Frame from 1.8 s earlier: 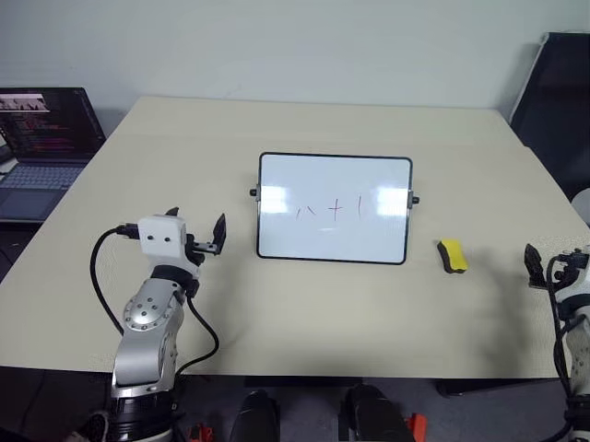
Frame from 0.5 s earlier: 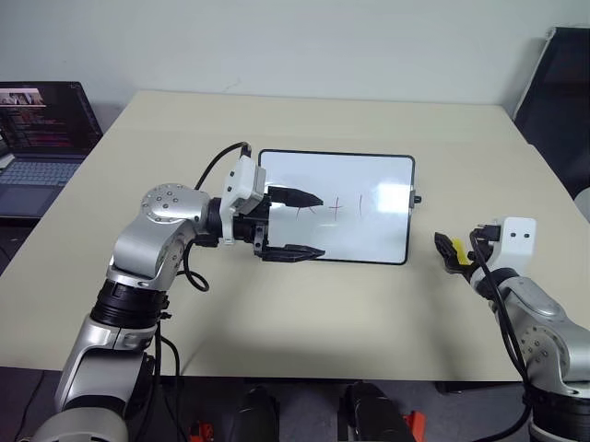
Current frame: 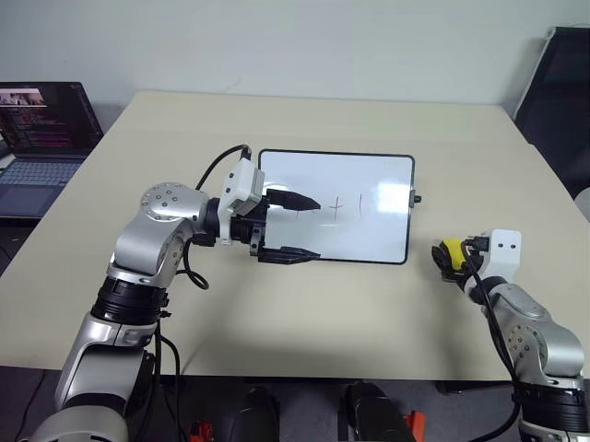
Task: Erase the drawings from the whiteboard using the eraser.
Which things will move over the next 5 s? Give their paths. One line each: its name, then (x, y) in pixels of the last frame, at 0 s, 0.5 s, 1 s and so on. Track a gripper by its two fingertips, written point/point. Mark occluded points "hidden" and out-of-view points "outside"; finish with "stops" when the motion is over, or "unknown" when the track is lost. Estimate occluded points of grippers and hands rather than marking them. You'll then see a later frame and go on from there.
yellow and black eraser: (452, 256) (455, 252) (419, 200) (385, 203) (364, 205) (363, 213) (354, 221) (334, 215) (351, 235) (345, 216) (336, 218)
left gripper: (321, 207)/(321, 255) (313, 203)/(316, 250) (289, 202)/(303, 239) (287, 203)/(300, 239) (284, 205)/(298, 240) (280, 208)/(294, 242) (263, 209)/(278, 242) (255, 213)/(272, 245) (258, 218)/(278, 248) (264, 217)/(284, 247) (270, 221)/(289, 252)
right gripper: (432, 247)/(472, 239) (442, 239)/(463, 239) (400, 195)/(426, 192) (369, 202)/(391, 194) (350, 205)/(371, 196) (351, 214)/(371, 204) (339, 222)/(360, 211) (319, 216)/(339, 205) (334, 234)/(355, 225) (327, 217)/(348, 206) (323, 224)/(340, 210)

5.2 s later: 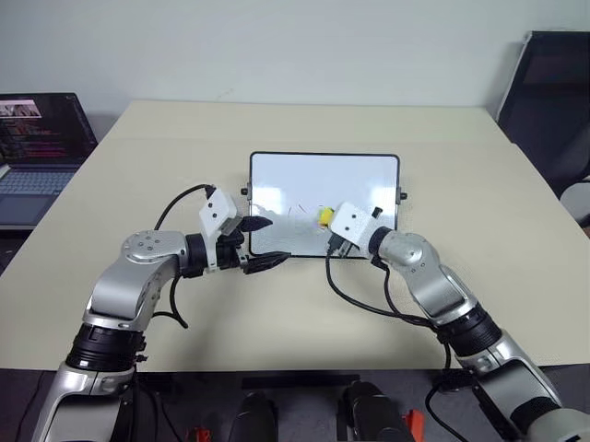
yellow and black eraser: (333, 219) (336, 218) (321, 205) (328, 219) (336, 233) (332, 235) (330, 240) (334, 244) (334, 249) (299, 198) (307, 208)
left gripper: (273, 222)/(291, 254) (270, 231)/(288, 263) (270, 233)/(288, 265) (257, 228)/(277, 258) (243, 222)/(266, 250) (240, 223)/(263, 250) (238, 226)/(261, 253) (240, 227)/(261, 258) (243, 227)/(265, 260) (239, 249)/(257, 281) (241, 248)/(259, 280)
right gripper: (322, 227)/(336, 212) (324, 224)/(339, 211) (311, 211)/(325, 198) (313, 223)/(331, 210) (316, 234)/(337, 222) (311, 236)/(333, 225) (310, 242)/(331, 231) (313, 246)/(335, 235) (314, 250)/(336, 239) (287, 203)/(303, 189) (296, 214)/(311, 199)

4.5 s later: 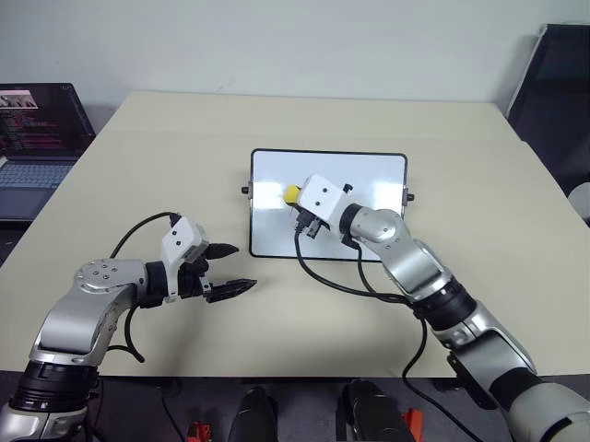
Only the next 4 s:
yellow and black eraser: (299, 198) (307, 208) (316, 218) (335, 215) (404, 212) (448, 251) (456, 259) (459, 263) (460, 265)
left gripper: (239, 249)/(257, 281) (241, 248)/(259, 280) (244, 248)/(261, 280) (251, 241)/(269, 275) (305, 225)/(315, 266) (371, 235)/(367, 282) (352, 241)/(354, 282) (279, 240)/(302, 265) (206, 250)/(246, 260)
right gripper: (287, 203)/(303, 189) (296, 214)/(311, 199) (305, 224)/(319, 209) (323, 220)/(338, 207) (388, 209)/(412, 204) (432, 245)/(456, 240) (437, 255)/(463, 248) (427, 268)/(465, 262) (432, 278)/(479, 274)

